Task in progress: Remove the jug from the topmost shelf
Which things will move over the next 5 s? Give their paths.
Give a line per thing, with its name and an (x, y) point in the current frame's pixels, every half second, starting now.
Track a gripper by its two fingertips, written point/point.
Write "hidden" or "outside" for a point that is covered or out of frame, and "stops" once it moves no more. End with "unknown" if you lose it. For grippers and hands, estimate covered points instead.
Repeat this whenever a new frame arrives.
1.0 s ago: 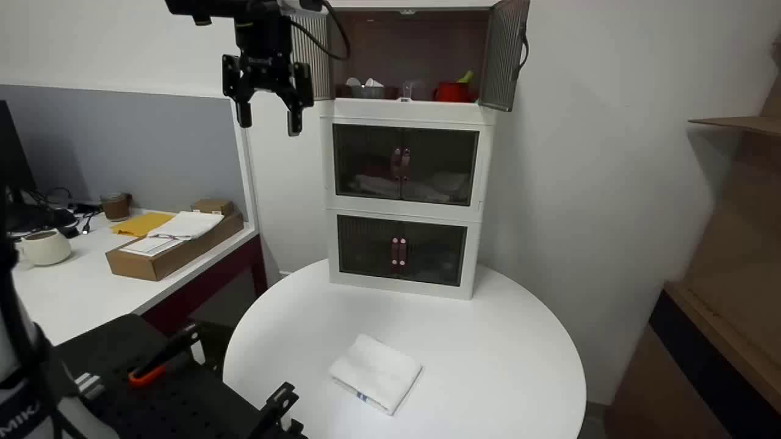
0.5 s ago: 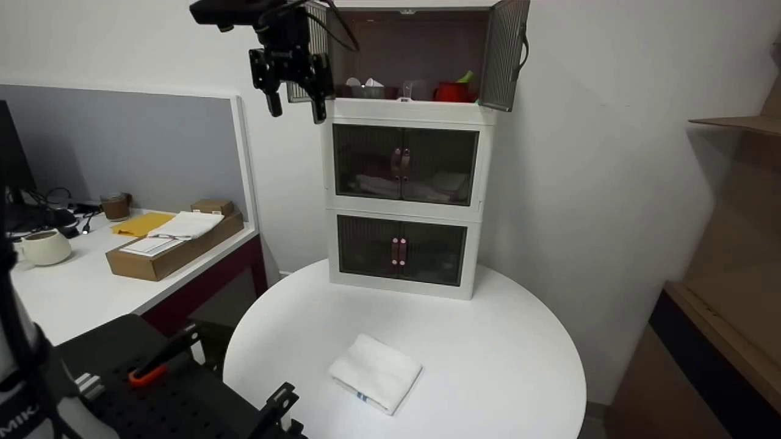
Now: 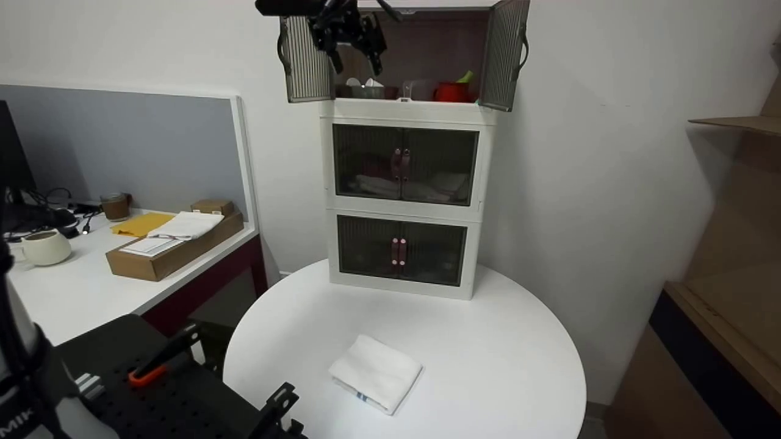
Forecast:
clear plastic jug: (417, 93) (417, 93) (417, 93) (417, 93) (417, 93) (417, 93) (417, 93) (418, 92) (418, 89) (412, 84) (408, 74)
gripper: (377, 77)/(343, 73) (416, 56)/(381, 54) (416, 70)/(388, 60) (419, 88)/(394, 72) (426, 100)/(401, 84) (427, 98)/(403, 83) (423, 95)/(399, 80) (419, 94)/(403, 86) (416, 91)/(408, 87) (411, 82)/(404, 78) (403, 73)/(395, 70)

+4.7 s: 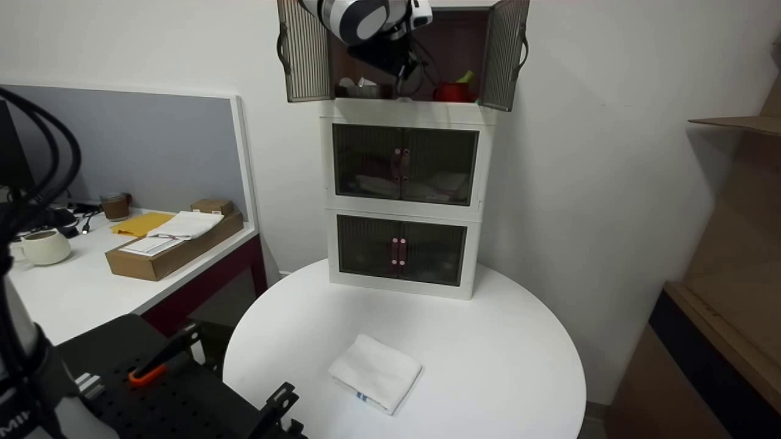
clear plastic jug: (410, 80) (407, 69) (411, 92) (416, 123) (420, 226) (425, 257) (430, 289) (422, 313) (422, 313) (416, 307) (412, 308)
gripper: (406, 78)/(398, 75) (401, 70)/(393, 67) (404, 74)/(396, 72) (405, 120)/(396, 117) (410, 221)/(401, 217) (433, 271)/(425, 267) (420, 286)/(414, 282) (410, 308)/(403, 304) (403, 303)/(389, 294) (404, 258)/(381, 245) (389, 211)/(357, 201)

